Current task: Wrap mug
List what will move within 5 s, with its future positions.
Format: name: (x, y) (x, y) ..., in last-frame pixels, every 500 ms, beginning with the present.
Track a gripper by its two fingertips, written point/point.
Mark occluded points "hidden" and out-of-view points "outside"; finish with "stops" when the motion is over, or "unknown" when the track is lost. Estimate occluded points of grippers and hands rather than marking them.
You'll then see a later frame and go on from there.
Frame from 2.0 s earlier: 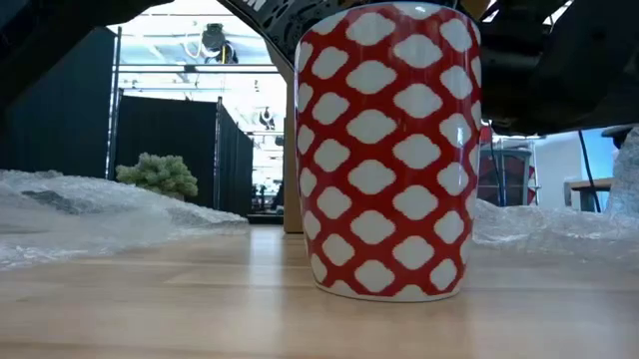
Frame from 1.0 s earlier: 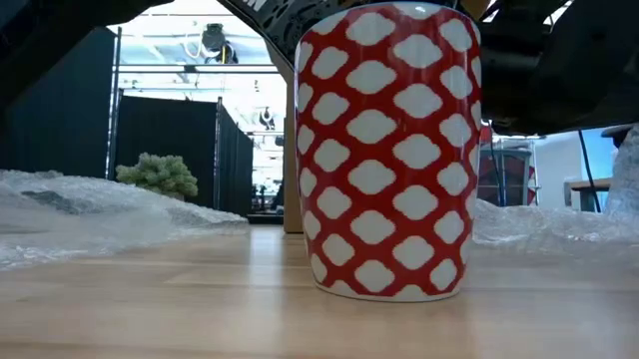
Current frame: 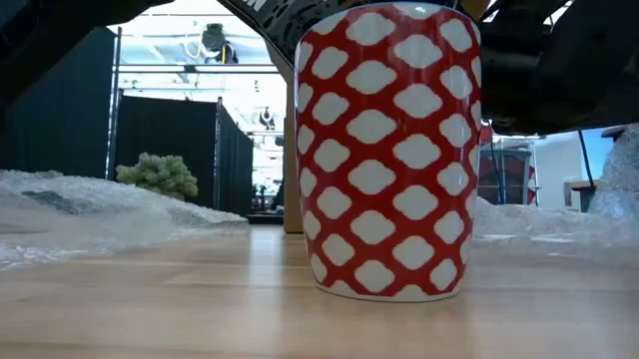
bubble wrap sheet: (581, 219) (581, 219) (576, 224) (571, 228) (568, 231) (566, 235) (564, 238) (565, 240) (567, 241) stops

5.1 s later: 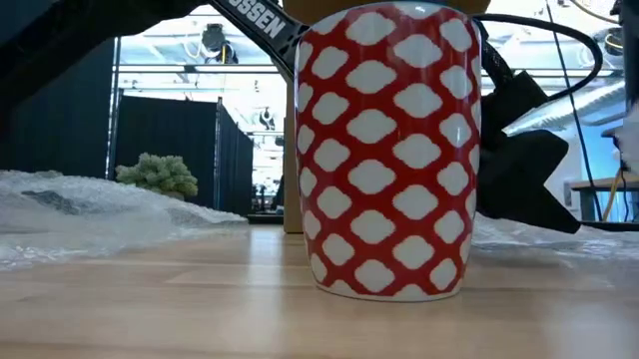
bubble wrap sheet: (573, 239) (587, 225) (583, 229) (580, 232) (577, 234) (577, 233) (577, 232) stops
left gripper: (577, 232)/(581, 224) (577, 232)/(581, 224) (577, 232)/(581, 224) (577, 232)/(581, 224) (577, 232)/(581, 224) (577, 232)/(581, 224) (576, 232)/(580, 224) (576, 232)/(580, 224) (577, 231)/(581, 223) (577, 230)/(581, 223) (541, 180)/(546, 173)

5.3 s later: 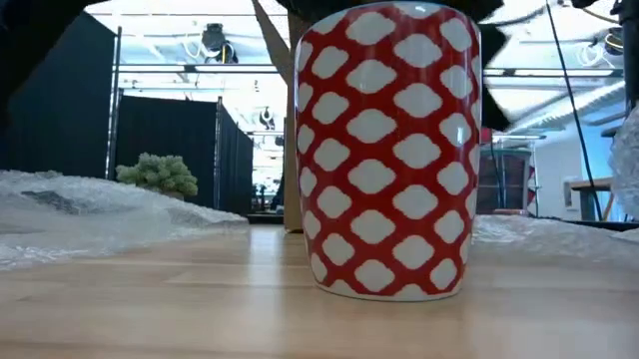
bubble wrap sheet: (577, 227) (577, 227) (579, 226) (570, 233) (564, 232) (550, 227) (558, 171) (588, 87) (584, 71) (585, 72) (590, 69)
pale pink mug: hidden hidden (629, 146) (635, 132) hidden hidden hidden hidden hidden hidden hidden
left gripper: (505, 131)/(510, 124) (449, 155)/(439, 150) (438, 174)/(428, 169) (436, 194)/(426, 189) (451, 210)/(442, 204) (483, 200)/(483, 194) (540, 89)/(545, 84) (502, 19)/(495, 15) (492, 8)/(482, 5) (499, 6)/(489, 4) (508, 5)/(498, 2)

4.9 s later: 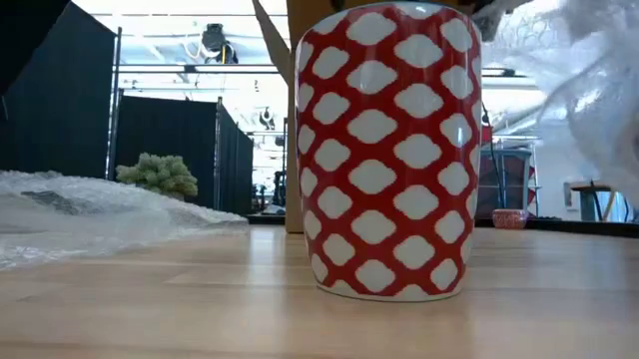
red and white patterned mug: (387, 152) (387, 152) (387, 152) (387, 152) (387, 152) (387, 152) (387, 152) (387, 152) (395, 148) (407, 141) (419, 135)
bubble wrap sheet: (587, 72) (604, 58) (629, 95) (627, 103) (628, 134) (628, 142) stops
left gripper: (505, 5)/(495, 2) (519, 3)/(509, 1) outside outside outside outside outside outside outside outside (637, 108)/(637, 92)

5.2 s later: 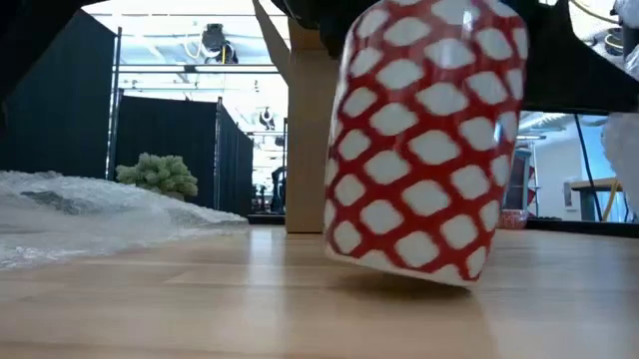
red and white patterned mug: (424, 133) (429, 133) (432, 134) (400, 142) (391, 144) stops
bubble wrap sheet: (626, 140) (627, 140) (627, 140) (625, 116) (622, 106) (607, 131) (588, 163) (585, 181) (587, 196) (589, 211) (589, 214)
left gripper: (637, 108)/(637, 92) (637, 109)/(637, 94) (637, 111)/(637, 96) (629, 73)/(624, 61) (621, 109)/(623, 99) (610, 128)/(612, 117) (599, 138)/(597, 126) outside outside outside outside

